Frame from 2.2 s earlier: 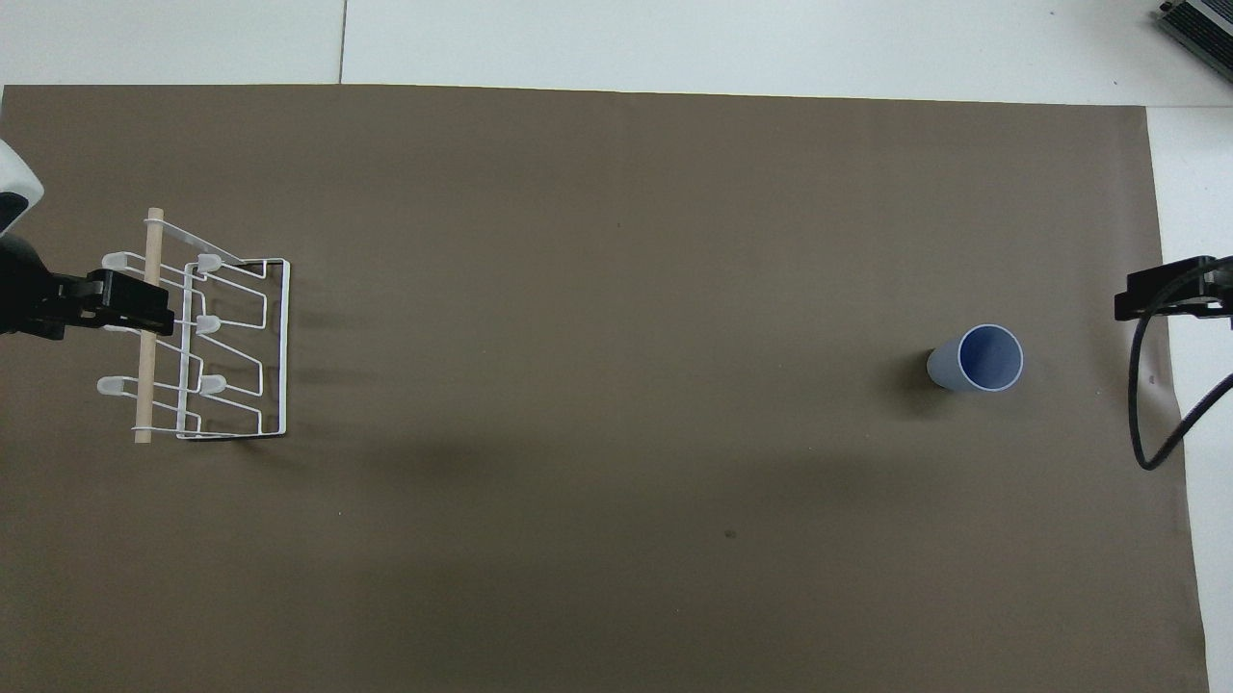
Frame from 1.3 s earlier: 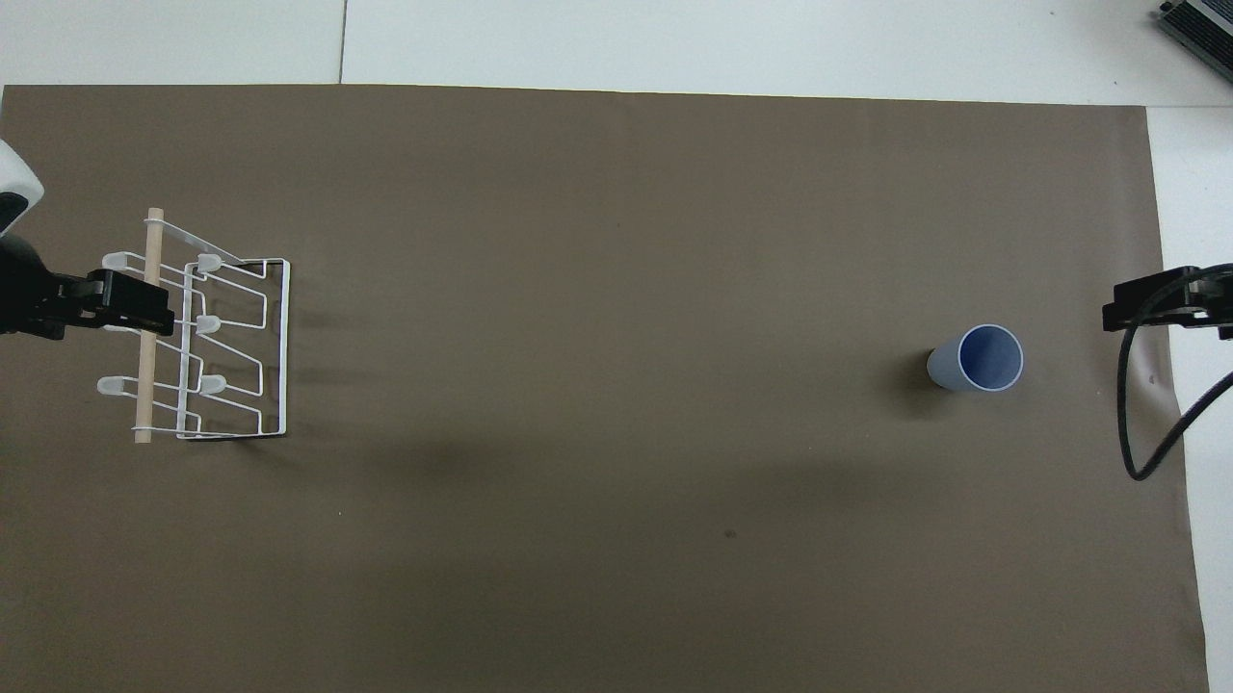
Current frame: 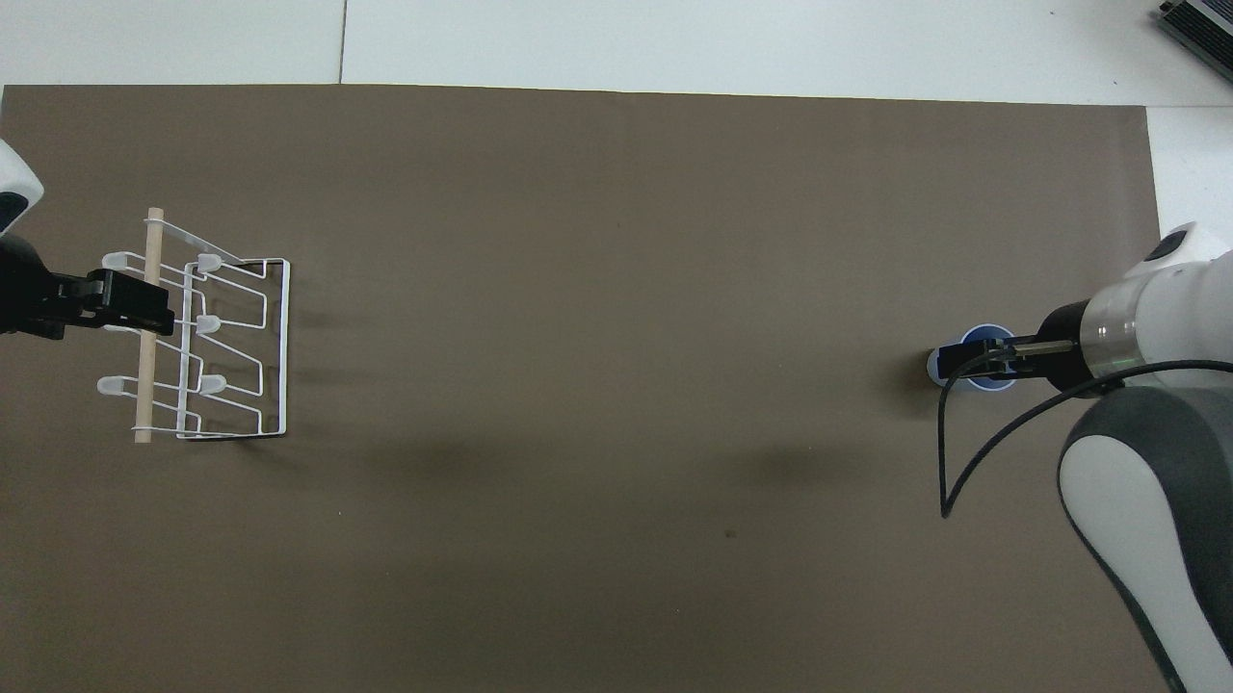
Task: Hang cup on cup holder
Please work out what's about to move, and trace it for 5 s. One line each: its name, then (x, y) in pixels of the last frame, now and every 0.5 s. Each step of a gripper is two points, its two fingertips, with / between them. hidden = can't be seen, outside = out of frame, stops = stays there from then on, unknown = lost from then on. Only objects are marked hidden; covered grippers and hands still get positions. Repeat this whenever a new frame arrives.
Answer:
blue plastic cup: (975, 360) (975, 360) (975, 360) (975, 360) (975, 360) (971, 359) (965, 358) (965, 358) (962, 360) (924, 357) (849, 340)
robot's right gripper: (1029, 364)/(943, 366) (997, 369)/(920, 376) (997, 355)/(924, 368) (971, 348)/(902, 362) (966, 355)/(898, 368) (949, 360)/(907, 368) (936, 363)/(919, 366) (940, 362)/(935, 363) (939, 366)/(935, 367) (911, 367)/(907, 369) (839, 347)/(835, 349)

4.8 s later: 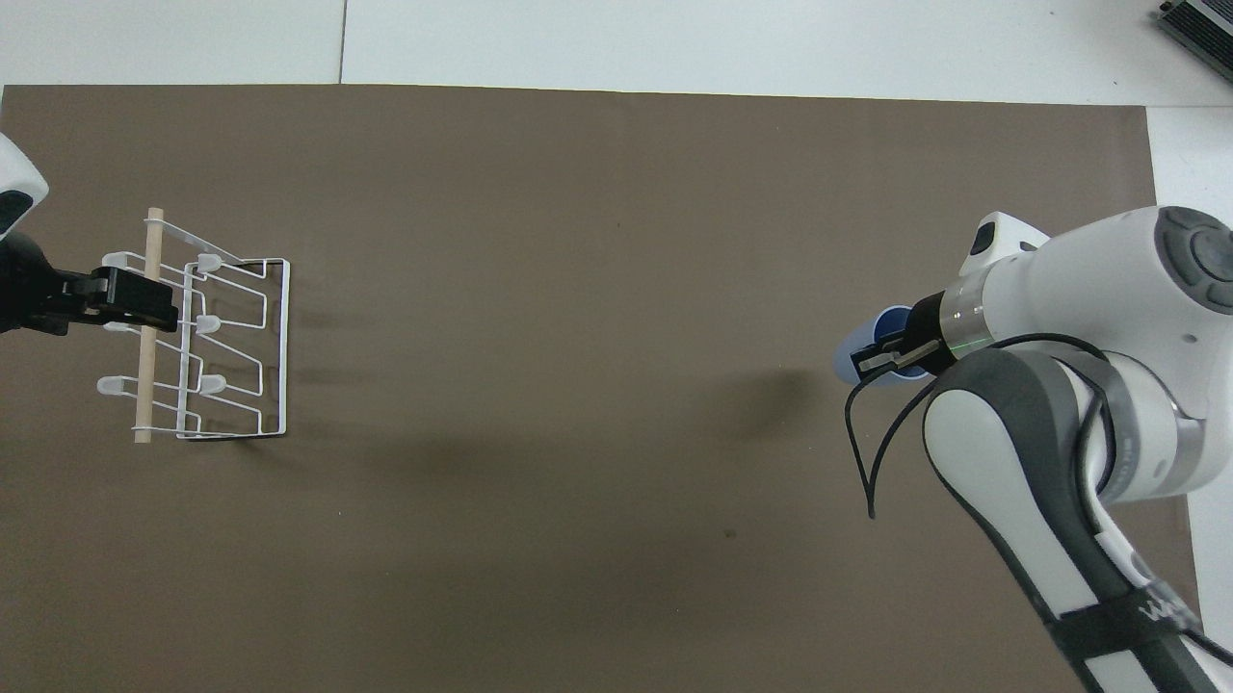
blue plastic cup: (882, 348) (809, 331) (726, 332) (639, 322) (569, 314) (549, 318) (550, 321) (554, 318) (557, 316) (555, 314) (539, 302)
robot's left gripper: (164, 317)/(59, 321) (210, 304)/(116, 341) (315, 257)/(280, 362) (411, 240)/(407, 355) (475, 254)/(474, 372) (497, 258)/(496, 377) (520, 260)/(522, 378) (512, 257)/(517, 369) (518, 271)/(522, 357) (517, 270)/(521, 356) (505, 263)/(510, 348)
robot's right gripper: (860, 357)/(856, 359) (794, 342)/(790, 344) (738, 340)/(734, 341) (629, 312)/(625, 310) (556, 303)/(552, 300) (549, 303)/(545, 301) (551, 307)/(548, 304) (551, 307)/(548, 304) (558, 299)/(554, 297) (558, 300)/(553, 297) (577, 315)/(537, 287)

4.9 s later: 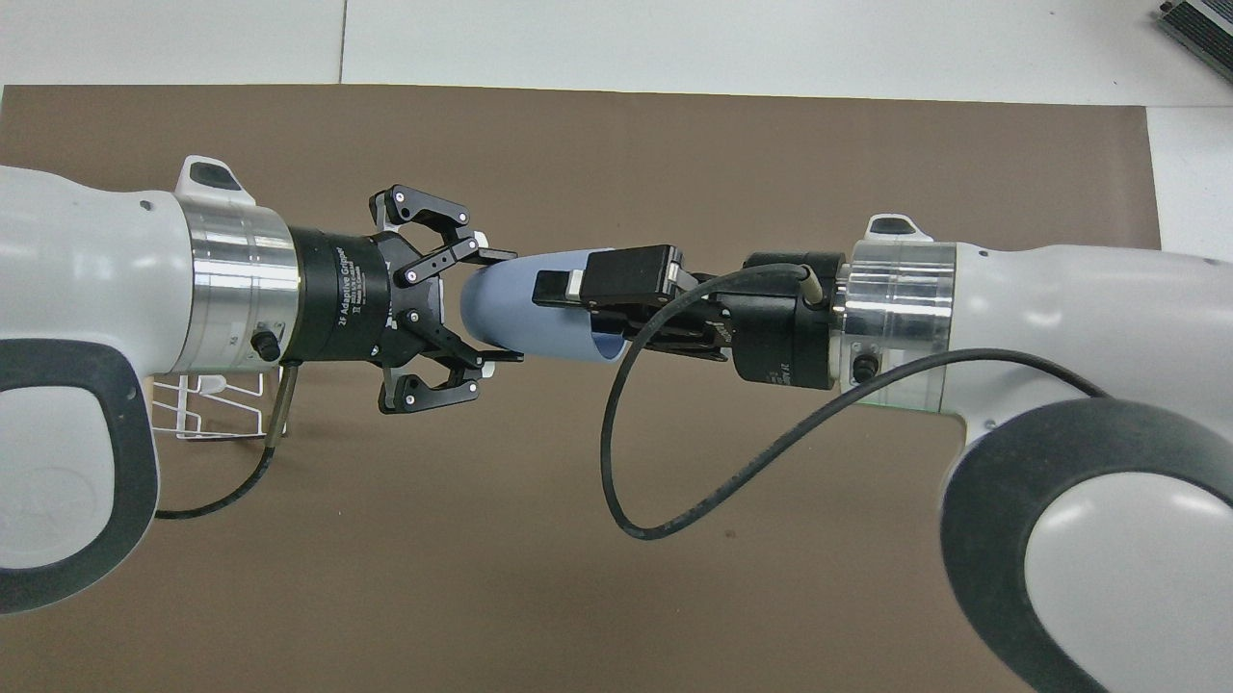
blue plastic cup: (545, 304) (508, 293) (412, 298) (313, 272) (218, 238) (174, 214) (177, 216) (189, 227) (195, 235) (209, 253) (235, 277)
robot's left gripper: (506, 264)/(511, 349) (470, 250)/(474, 334) (381, 245)/(373, 323) (267, 224)/(241, 293) (168, 174)/(130, 237) (121, 143)/(73, 198) (138, 148)/(89, 198) (147, 162)/(99, 210) (156, 176)/(108, 222) (174, 194)/(127, 239) (196, 187)/(133, 246)
robot's right gripper: (570, 313)/(538, 290) (603, 322)/(542, 282) (673, 297)/(593, 290) (826, 286)/(736, 314) (1014, 352)/(916, 378) (1138, 346)/(1037, 352) (1160, 343)/(1059, 345) (1173, 345)/(1072, 345) stops

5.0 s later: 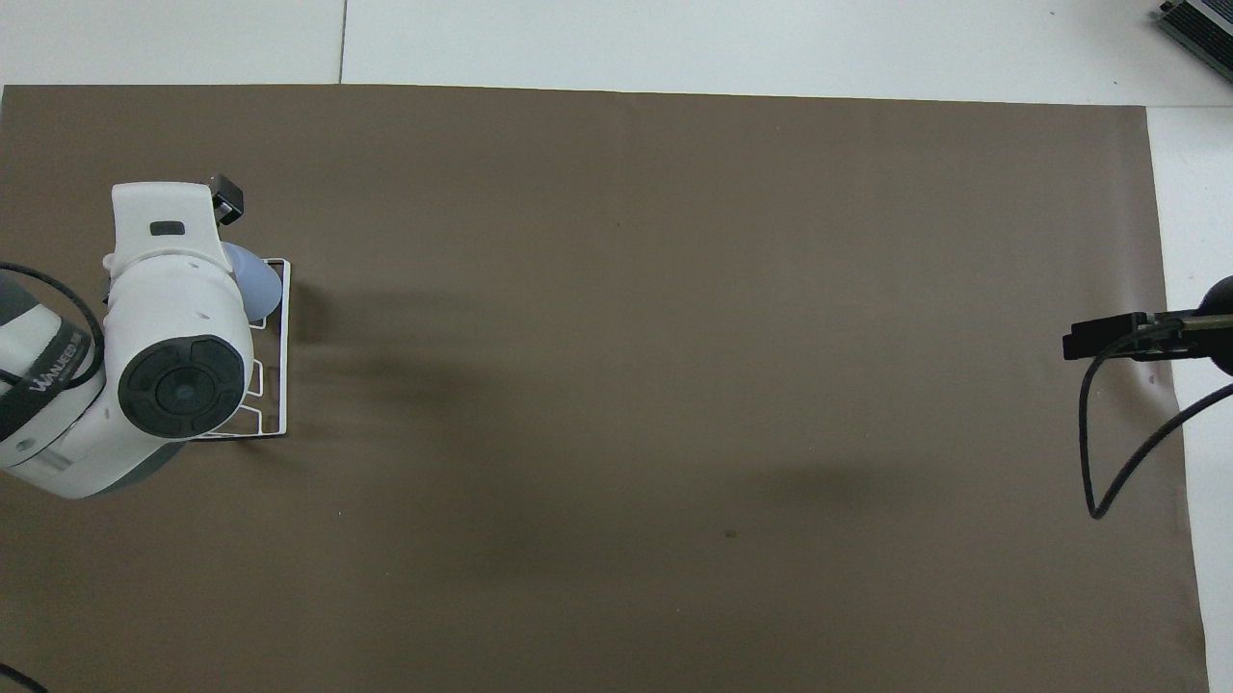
robot's left gripper: (195, 187)/(132, 247) (204, 184)/(140, 242) (209, 155)/(152, 221) (207, 178)/(135, 239) (202, 246)/(105, 281) (183, 331)/(73, 336) (176, 346)/(62, 348) (183, 346)/(72, 348) (189, 351)/(79, 345) (176, 347)/(66, 344) (158, 339)/(50, 338)

